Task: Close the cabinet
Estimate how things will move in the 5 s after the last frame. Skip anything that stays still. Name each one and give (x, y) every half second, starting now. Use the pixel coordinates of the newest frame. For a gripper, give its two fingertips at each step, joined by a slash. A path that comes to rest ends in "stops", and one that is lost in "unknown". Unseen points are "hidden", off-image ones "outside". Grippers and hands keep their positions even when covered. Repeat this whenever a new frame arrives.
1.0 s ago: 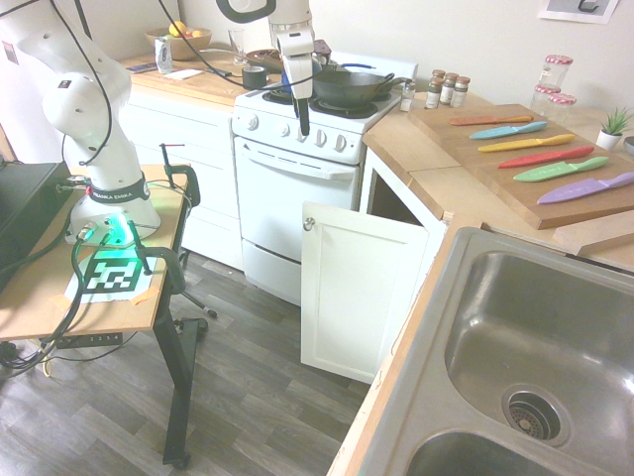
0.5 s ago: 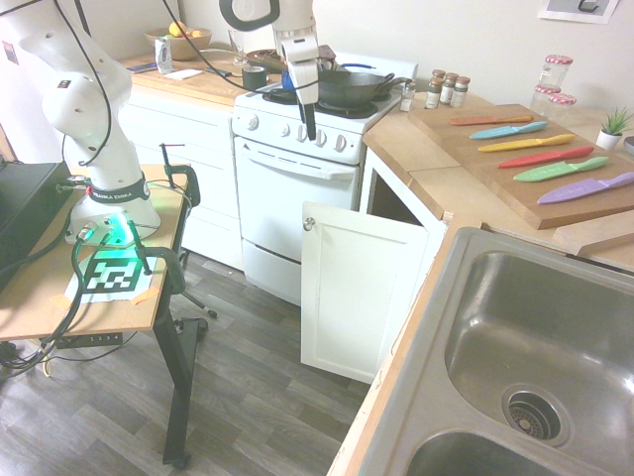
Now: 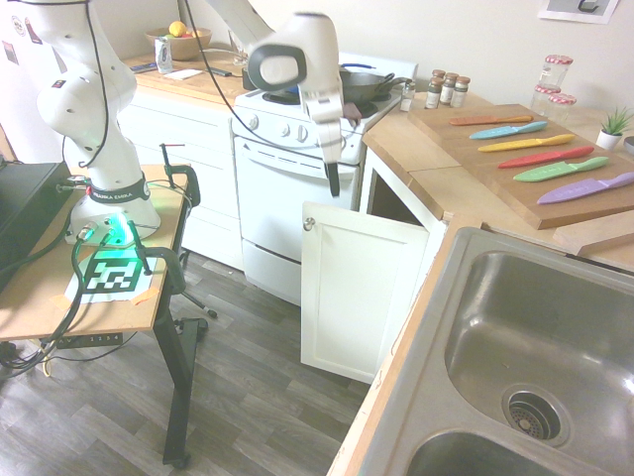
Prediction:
white cabinet door: (357, 295) (357, 295) (357, 295) (357, 295) (357, 295) (357, 295) (357, 295) (357, 293) (360, 290) (370, 282) (381, 276)
gripper: (335, 191)/(331, 177) (351, 231)/(347, 212) (352, 239)/(347, 221) (353, 241)/(346, 224) (352, 241)/(344, 226) (349, 238)/(345, 231) (347, 236)/(347, 236) (350, 223)/(350, 223) (348, 214)/(348, 214) (357, 205)/(357, 205) (372, 187)/(372, 187)

